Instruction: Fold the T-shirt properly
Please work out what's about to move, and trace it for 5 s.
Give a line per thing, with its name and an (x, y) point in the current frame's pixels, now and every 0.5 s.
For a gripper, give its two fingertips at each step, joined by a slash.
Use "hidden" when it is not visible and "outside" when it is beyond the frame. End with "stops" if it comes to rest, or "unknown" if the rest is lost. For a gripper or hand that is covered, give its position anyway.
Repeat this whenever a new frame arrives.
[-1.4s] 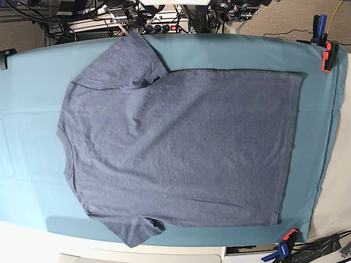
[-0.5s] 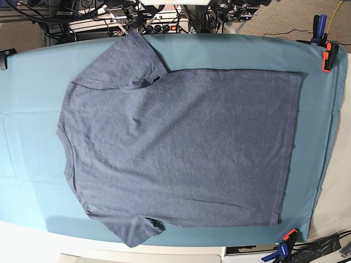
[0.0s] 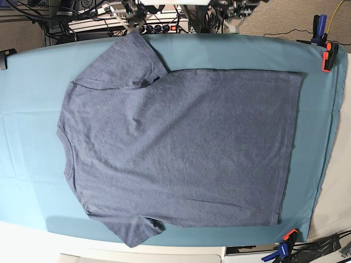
robot's left gripper: (226, 13)/(225, 13) (224, 1)/(223, 1) outside outside outside outside (260, 26)/(260, 26) (260, 55)/(259, 54) (272, 73)/(272, 73) (296, 79)/(296, 79) (270, 55)/(270, 55)
robot's right gripper: (143, 14)/(143, 14) (132, 1)/(132, 1) (114, 4)/(114, 5) (113, 3)/(112, 3) (98, 3)/(98, 3) (86, 19)/(86, 19) (59, 57)/(58, 57) (66, 71)/(66, 72) (62, 86)/(62, 86) (64, 86)/(64, 87) (78, 79)/(78, 79)

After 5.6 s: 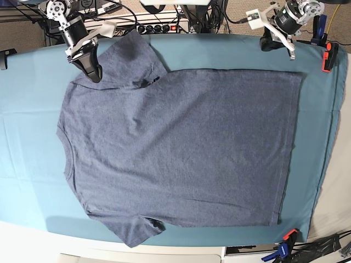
robot's left gripper: (265, 52)/(264, 50) (266, 57)/(266, 55) (266, 58)/(266, 56) (266, 63)/(265, 61) (267, 63)/(266, 61) (275, 77)/(274, 73) (290, 88)/(286, 79) (300, 83)/(297, 74) (299, 86)/(296, 77) (287, 79)/(286, 77) (287, 75)/(286, 74)
robot's right gripper: (91, 84)/(91, 84) (96, 70)/(94, 78) (71, 62)/(68, 69) (73, 72)/(70, 80) (97, 58)/(96, 66) (100, 58)/(100, 59) (101, 58)/(101, 58) (101, 59)/(101, 59) (102, 61)/(102, 62) stops

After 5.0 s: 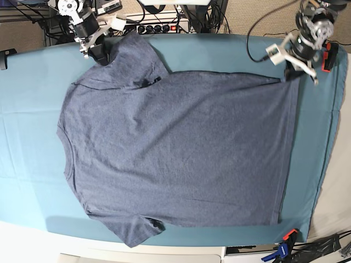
blue-grey T-shirt: (174, 144) (170, 125) (170, 116) (169, 111) (168, 108) (168, 108) (168, 114) (168, 123) (169, 132) (169, 135) (169, 137)
robot's left gripper: (287, 75)/(286, 74) (284, 52)/(283, 51) (288, 40)/(288, 39) (288, 31)/(287, 30) (289, 30)/(288, 29) (290, 37)/(290, 36) (291, 42)/(290, 41) (287, 71)/(286, 70) (295, 85)/(295, 84) (291, 103)/(291, 102) (292, 109)/(291, 108)
robot's right gripper: (101, 62)/(101, 62) (91, 31)/(91, 32) (67, 36)/(67, 37) (66, 24)/(67, 25) (67, 22)/(67, 22) (69, 19)/(69, 19) (76, 49)/(76, 50) (75, 98)/(75, 98) (73, 106)/(73, 107) (71, 119)/(70, 119) (74, 131)/(74, 131)

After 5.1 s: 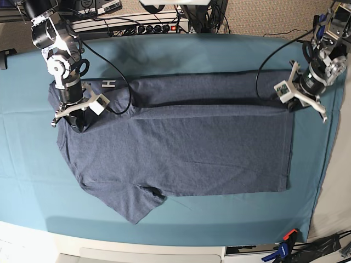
blue-grey T-shirt: (169, 138) (169, 138) (169, 138) (169, 138) (169, 138) (169, 138) (169, 138) (169, 138) (169, 135) (168, 129) (167, 120)
robot's left gripper: (292, 113)/(291, 112) (292, 117)/(291, 116) (296, 117)/(287, 103) (284, 98)/(277, 83) (284, 96)/(277, 81) (284, 93)/(277, 78) (284, 90)/(276, 77) (278, 85)/(278, 84) (277, 77)/(277, 76) (276, 63)/(275, 62) (277, 54)/(277, 53)
robot's right gripper: (74, 130)/(73, 130) (73, 128)/(72, 129) (68, 120)/(60, 129) (76, 80)/(70, 91) (68, 71)/(63, 83) (62, 84)/(58, 90) (63, 84)/(60, 90) (62, 88)/(61, 89) (62, 79)/(62, 80) (61, 63)/(61, 64) (62, 49)/(61, 49)

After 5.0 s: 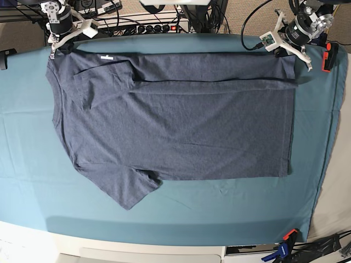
blue-grey T-shirt: (167, 119) (166, 115) (164, 111) stops
robot's left gripper: (277, 54)/(277, 53) (277, 49)/(277, 48) (278, 49)/(276, 47) (282, 48)/(277, 37) (286, 54)/(279, 42) (315, 138)/(304, 125) (341, 154)/(330, 145) outside/(345, 158) outside outside/(349, 187) (284, 166)/(279, 167)
robot's right gripper: (61, 48)/(61, 49) (52, 44)/(52, 45) (53, 43)/(52, 44) (52, 29)/(49, 39) (60, 44)/(56, 53) (19, 123)/(7, 126) (27, 141)/(15, 142) (34, 173)/(25, 170) (78, 212)/(72, 207) (80, 199)/(73, 195) (88, 194)/(81, 191)

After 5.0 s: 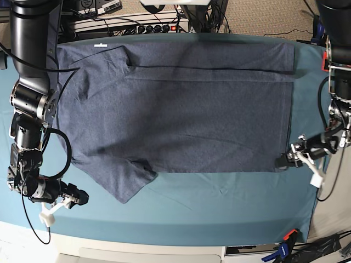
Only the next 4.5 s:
robot's left gripper: (284, 166)/(279, 167) (292, 165)/(285, 166) (277, 167)/(270, 169) (275, 171)/(275, 171) (275, 172)/(274, 172) (275, 172)/(274, 172) (275, 172)/(274, 172) stops
robot's right gripper: (88, 194)/(81, 191) (87, 196)/(80, 193) (88, 196)/(81, 193) (87, 199)/(80, 197) (77, 171)/(67, 168) (82, 157)/(71, 154) (88, 158)/(77, 156) (88, 169)/(77, 167) (73, 164)/(62, 163) (92, 166)/(78, 165)

